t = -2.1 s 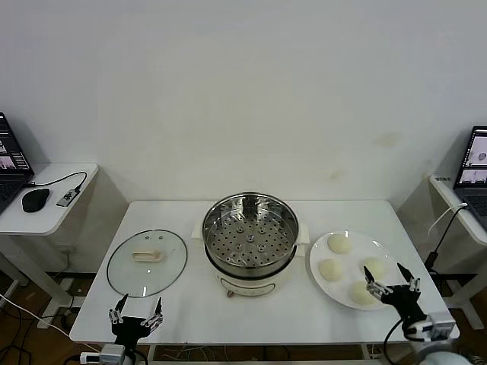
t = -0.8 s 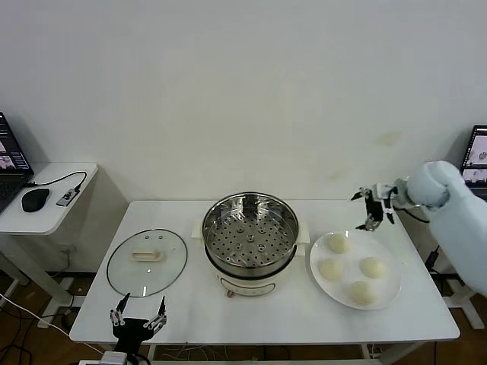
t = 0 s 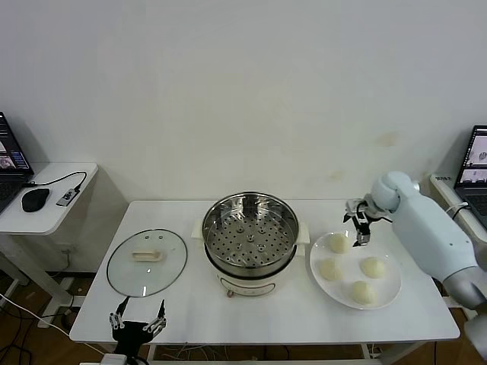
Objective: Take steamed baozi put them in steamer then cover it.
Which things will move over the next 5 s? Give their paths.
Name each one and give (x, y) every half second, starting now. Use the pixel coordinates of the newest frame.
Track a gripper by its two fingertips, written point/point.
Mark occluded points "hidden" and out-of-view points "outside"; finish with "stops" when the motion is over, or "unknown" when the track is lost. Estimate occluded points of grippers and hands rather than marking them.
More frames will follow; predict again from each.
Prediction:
white steamed baozi: (339, 243) (339, 243) (339, 243) (340, 242) (341, 237) (331, 211) (293, 191) (268, 195) (258, 204) (252, 213) (248, 217)
robot's right gripper: (347, 225)/(355, 249) (341, 231)/(348, 254) (340, 232)/(345, 255) (342, 237)/(345, 254) (344, 235)/(346, 249) (333, 205)/(336, 220) (290, 183)/(298, 198) (262, 192)/(277, 202) (252, 205)/(268, 211) (246, 212)/(262, 216) (242, 216)/(258, 220)

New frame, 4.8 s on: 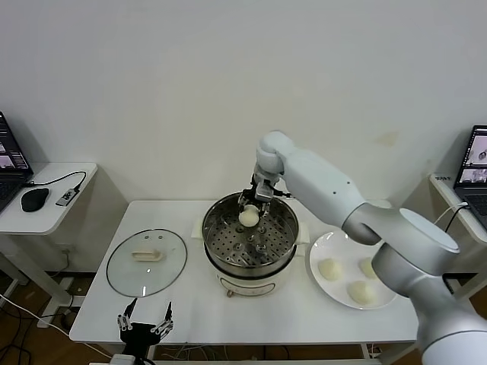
robot's right gripper: (243, 215)/(259, 220) (240, 215)/(263, 222) (244, 198)/(268, 211) (286, 185)/(300, 210) (329, 206)/(337, 232) (333, 231)/(340, 256) (332, 249)/(340, 274) (331, 256)/(337, 281) (329, 257)/(335, 281) (330, 261)/(334, 279) (335, 256)/(338, 272)

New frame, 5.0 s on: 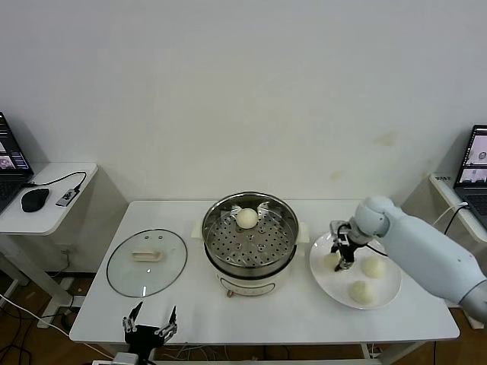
white steamed baozi: (334, 261) (323, 227) (290, 211) (266, 220) (242, 229) (227, 236) stops
robot's left gripper: (143, 304)/(176, 308) (141, 296)/(174, 301) (139, 290)/(173, 295) (139, 289)/(173, 293) (141, 290)/(175, 294) (143, 290)/(176, 294) (143, 292)/(177, 296) (143, 292)/(177, 296) (145, 293)/(179, 298) (147, 297)/(180, 302) (147, 302)/(180, 306)
robot's right gripper: (335, 256)/(338, 272) (323, 220)/(327, 237) (291, 206)/(295, 223) (251, 213)/(254, 229) (234, 225)/(237, 241) (227, 229)/(230, 248) (230, 221)/(234, 246) (269, 204)/(276, 229) (335, 221)/(346, 247) (360, 257)/(372, 284) (361, 275)/(371, 301)

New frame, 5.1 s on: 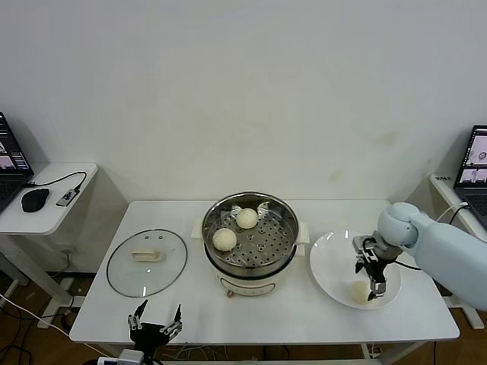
white steamed baozi: (363, 293) (363, 293) (364, 291) (361, 281) (338, 252) (314, 222) (294, 222) (273, 229) (257, 237) (253, 248) (252, 254)
robot's left gripper: (148, 302)/(180, 307) (149, 302)/(181, 307) (150, 302)/(182, 307) (150, 301)/(182, 306) (150, 297)/(182, 302) (146, 295)/(179, 299) stops
robot's right gripper: (360, 276)/(370, 303) (361, 280)/(371, 306) (363, 285)/(370, 305) (366, 279)/(372, 297) (353, 238)/(359, 256) (317, 212)/(326, 229) (276, 214)/(292, 229) (254, 224)/(275, 231) (249, 238)/(270, 241) (245, 249)/(266, 251) (244, 253)/(265, 255)

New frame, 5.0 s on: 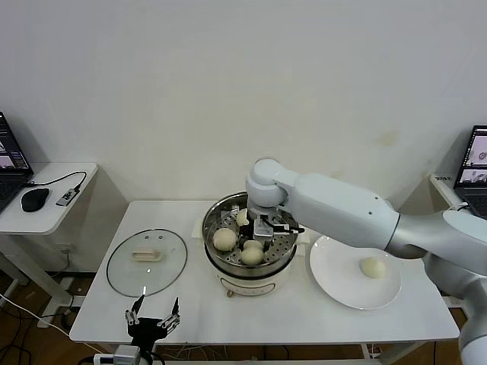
white steamed baozi: (373, 267) (373, 267) (373, 267) (373, 267) (373, 267) (373, 267) (373, 267) (373, 267) (373, 265) (373, 257) (345, 224)
robot's left gripper: (145, 297)/(178, 300) (145, 296)/(178, 300) (146, 296)/(179, 300) (151, 296)/(184, 301) (151, 301)/(183, 305) (153, 303)/(186, 308) (154, 304)/(186, 309) (154, 304)/(186, 309) (155, 304)/(186, 309) (156, 301)/(188, 306) (153, 293)/(186, 298)
robot's right gripper: (244, 253)/(265, 255) (237, 248)/(266, 254) (272, 211)/(296, 231) (346, 208)/(357, 235) (367, 226)/(374, 251) (372, 245)/(379, 269) (374, 255)/(380, 279) (371, 256)/(377, 280) (372, 260)/(376, 277) (374, 256)/(376, 266) (348, 223)/(350, 234)

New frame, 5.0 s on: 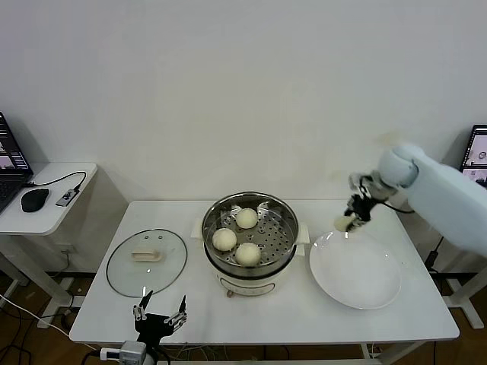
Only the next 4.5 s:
white steamed baozi: (345, 224) (306, 199) (278, 207) (272, 219) (274, 227) stops
robot's left gripper: (153, 293)/(186, 298) (150, 287)/(183, 292) (148, 285)/(181, 290) (150, 286)/(183, 291) (151, 287)/(183, 292) (151, 289)/(183, 293) (148, 288)/(181, 292) (145, 283)/(178, 284) (142, 277)/(175, 279) (126, 259)/(158, 268)
robot's right gripper: (348, 223)/(350, 234) (310, 198)/(312, 209) (279, 205)/(282, 215) (273, 218)/(275, 229) (276, 225)/(279, 235) (276, 219)/(280, 239) (287, 199)/(290, 225) (311, 161)/(297, 187) (360, 164)/(331, 175) (398, 218)/(367, 218)

